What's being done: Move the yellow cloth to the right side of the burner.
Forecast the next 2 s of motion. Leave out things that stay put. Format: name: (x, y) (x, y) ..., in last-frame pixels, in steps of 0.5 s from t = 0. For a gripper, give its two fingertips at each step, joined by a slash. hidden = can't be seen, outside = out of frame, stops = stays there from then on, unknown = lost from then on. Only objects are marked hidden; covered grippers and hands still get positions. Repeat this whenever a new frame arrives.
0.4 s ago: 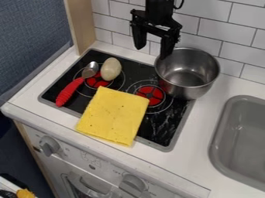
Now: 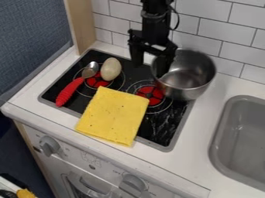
yellow cloth: (113, 115) (113, 115) (123, 122) (136, 130) (148, 137)
black robot gripper: (137, 67)/(160, 77) (104, 76)/(129, 87) (108, 90)/(135, 101) (122, 104)/(150, 116) (136, 119)/(164, 132)

